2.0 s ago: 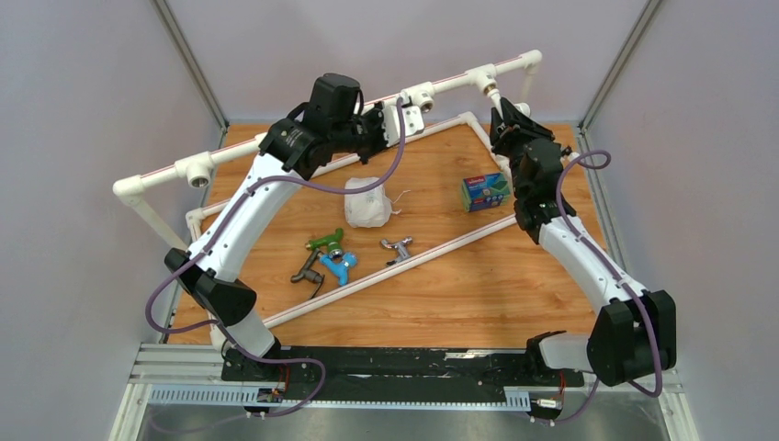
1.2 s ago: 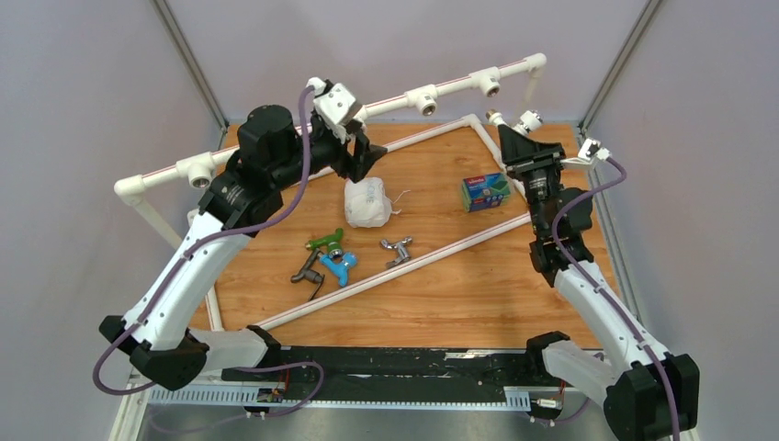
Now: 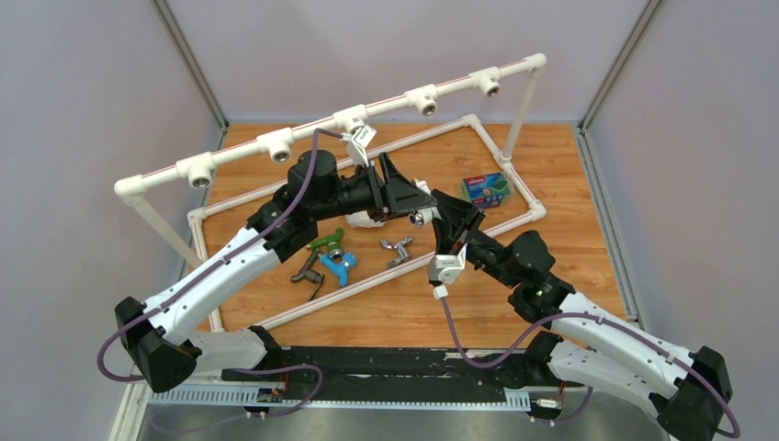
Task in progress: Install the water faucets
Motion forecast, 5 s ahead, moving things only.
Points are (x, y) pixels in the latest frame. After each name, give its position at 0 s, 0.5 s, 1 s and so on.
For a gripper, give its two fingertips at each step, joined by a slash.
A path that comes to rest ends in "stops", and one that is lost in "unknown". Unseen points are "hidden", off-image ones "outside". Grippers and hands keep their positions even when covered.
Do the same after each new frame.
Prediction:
white plastic faucet: (427, 205) (427, 200) (415, 176) (415, 175) (420, 180) (422, 182) (470, 158) (515, 137) (515, 128) (509, 122) (509, 119)
robot's left gripper: (422, 207)/(435, 200) (425, 210)/(431, 207) (404, 186)/(409, 183) (404, 185)/(409, 184) (417, 192)/(420, 190) (420, 191)/(424, 191) (370, 126)/(399, 143) (372, 98)/(398, 127) (372, 99)/(385, 118) (375, 99)/(384, 113) (383, 97)/(396, 118)
robot's right gripper: (427, 200)/(431, 194) (427, 198)/(430, 191) (430, 211)/(452, 185) (439, 179)/(452, 180) (430, 174)/(433, 178) (429, 173)/(429, 176) (476, 158)/(480, 159) (517, 131)/(524, 130) (513, 124)/(520, 120) (510, 115)/(517, 112) (509, 112)/(516, 108)

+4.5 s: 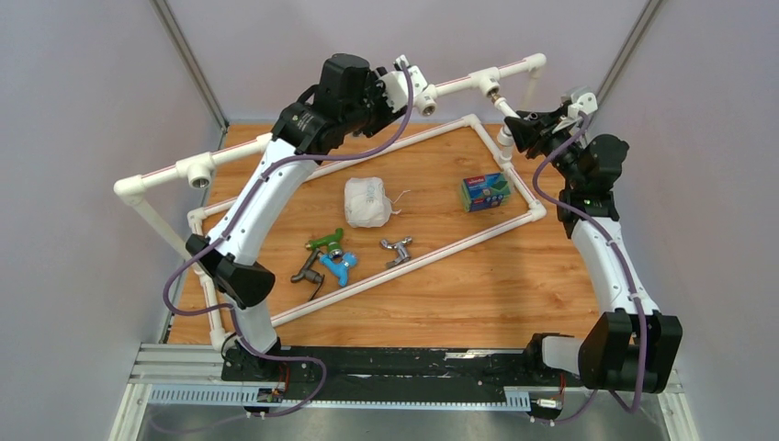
white plastic faucet: (509, 122) (508, 119) (508, 118) (505, 116) (505, 115) (504, 116) (500, 115) (500, 113) stops
robot's left gripper: (375, 97)/(386, 115) (386, 97)/(396, 113) (391, 98)/(398, 111) (393, 98)/(399, 112) (395, 100)/(401, 113) (397, 102)/(404, 115) (395, 101)/(402, 114) stops
robot's right gripper: (509, 116)/(516, 112) (509, 112)/(516, 108) (506, 112)/(513, 108) (503, 109)/(510, 105) (505, 107)/(513, 102) (498, 113)/(506, 107) (493, 115)/(501, 109) (493, 110)/(501, 104) (496, 106)/(502, 103) (499, 102)/(502, 104) (500, 99)/(499, 104)

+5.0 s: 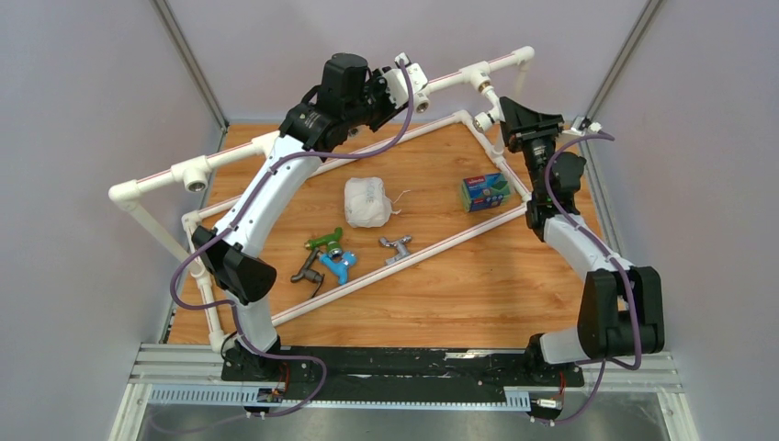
white plastic faucet: (494, 112) (495, 113) (499, 119) (506, 124) (509, 125) (510, 125) (510, 125) (510, 125) (508, 126) (513, 123) (519, 130)
white PVC pipe frame: (324, 191) (324, 192) (329, 195) (336, 199) stops
robot's left gripper: (391, 98)/(399, 110) (391, 99)/(399, 111) (396, 103)/(403, 115) (403, 108)/(410, 121) stops
robot's right gripper: (501, 99)/(499, 104) (503, 99)/(499, 108) (506, 105)/(497, 120) (513, 116)/(510, 120) (516, 111)/(506, 124) (540, 126)/(528, 148) (516, 152)/(563, 134) (512, 141)/(536, 111) (502, 134)/(514, 116) (503, 121)/(513, 116) (511, 121)/(514, 125)

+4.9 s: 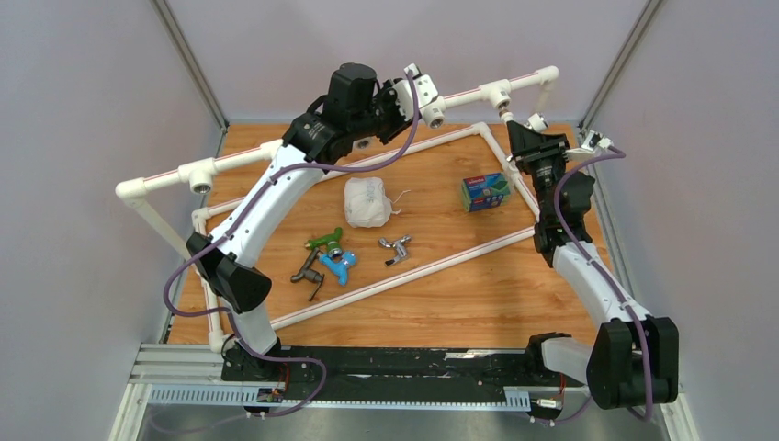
white plastic faucet: (519, 129) (519, 135) (515, 141) (505, 151) (510, 153) (507, 148) (505, 143) (503, 141) (502, 137) (502, 132) (503, 129)
robot's left gripper: (404, 109)/(411, 122) (403, 115)/(410, 127) (401, 114)/(409, 127) (382, 107)/(409, 130) (375, 96)/(398, 126) (384, 112)/(399, 140) (390, 117)/(397, 132) (392, 118)/(398, 132) (393, 118)/(398, 131) (393, 115)/(399, 128) (395, 113)/(400, 125)
robot's right gripper: (511, 121)/(514, 125) (506, 135)/(514, 134) (511, 141)/(520, 133) (508, 147)/(513, 139) (514, 150)/(518, 143) (512, 146)/(516, 139) (509, 140)/(512, 133) (507, 135)/(510, 128) (508, 133)/(510, 126) (510, 127)/(510, 120) (512, 123)/(511, 116)

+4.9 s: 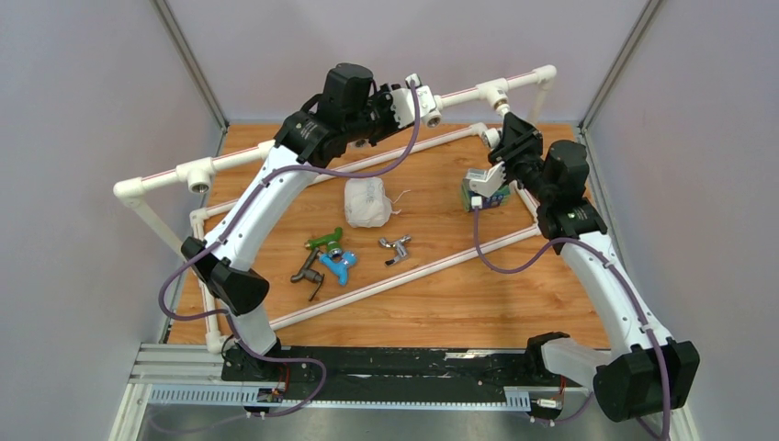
white plastic faucet: (502, 129) (503, 127) (502, 125) (499, 122) (496, 117) (499, 111) (505, 113) (507, 116) (508, 120) (509, 124) (511, 128)
robot's right gripper: (510, 124)/(509, 117) (513, 118)/(511, 111) (510, 119)/(509, 112) (506, 119)/(508, 111) (496, 115)/(501, 106) (487, 111)/(497, 106) (490, 106)/(496, 106) (492, 101)/(491, 106) (494, 104)/(492, 109) (502, 107)/(493, 125) (518, 118)/(511, 137)

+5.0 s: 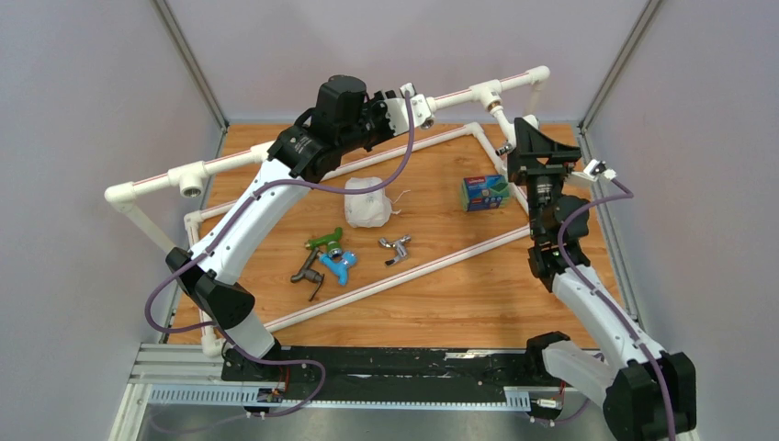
robot's right gripper: (518, 118)/(511, 138) (511, 164)/(556, 158) (519, 164)/(536, 139) (518, 145)/(521, 123) (511, 133)/(512, 118) (508, 126)/(508, 120) (503, 128)/(507, 121) (489, 129)/(499, 126) (498, 124)/(497, 129) (525, 137)/(533, 151) (511, 163)/(548, 136)

